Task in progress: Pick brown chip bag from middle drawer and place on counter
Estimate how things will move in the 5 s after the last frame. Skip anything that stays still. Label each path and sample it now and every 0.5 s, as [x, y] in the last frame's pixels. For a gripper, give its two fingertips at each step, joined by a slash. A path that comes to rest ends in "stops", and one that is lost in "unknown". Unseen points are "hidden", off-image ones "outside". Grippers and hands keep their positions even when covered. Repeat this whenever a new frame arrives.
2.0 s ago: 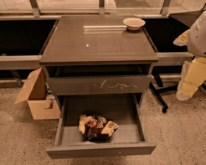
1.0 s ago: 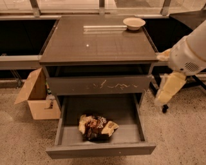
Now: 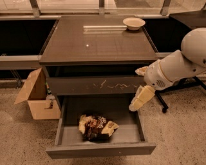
robot gripper with yellow fingers: [132, 109]/[136, 71] [125, 115]/[128, 80] [120, 123]/[124, 92] [115, 126]/[119, 97] [110, 130]/[113, 103] [108, 131]/[112, 104] [104, 132]/[110, 105] [101, 133]/[107, 108] [98, 134]/[105, 111] [96, 135]/[103, 115] [96, 137]/[101, 119]

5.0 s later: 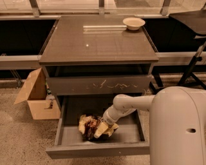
brown chip bag: [97, 128] [97, 127] [97, 126] [97, 124] [98, 121] [99, 119] [101, 117] [105, 114] [108, 111] [113, 94] [120, 72]
robot gripper with yellow fingers: [96, 137]/[101, 119] [98, 136]/[102, 120] [100, 133]/[103, 120] [103, 127]/[104, 120] [106, 124]/[106, 119] [109, 123]/[109, 116] [112, 121]/[112, 114] [117, 118]/[118, 112] [120, 116]/[121, 109] [126, 98]/[126, 90] [135, 75]/[135, 66]

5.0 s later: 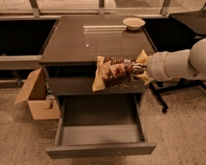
brown chip bag: [120, 72] [119, 68] [117, 56] [115, 43] [114, 29] [112, 27] [108, 25] [108, 26] [109, 27] [109, 29] [110, 31]
robot gripper with yellow fingers: [135, 75]/[135, 66] [134, 71]/[134, 62] [131, 60]/[131, 50] [128, 47]/[128, 37] [126, 33]/[127, 23] [124, 31]/[125, 22] [120, 29]/[121, 21] [119, 31]/[120, 23] [118, 33]/[120, 22] [116, 36]/[121, 21] [114, 39]/[122, 19]

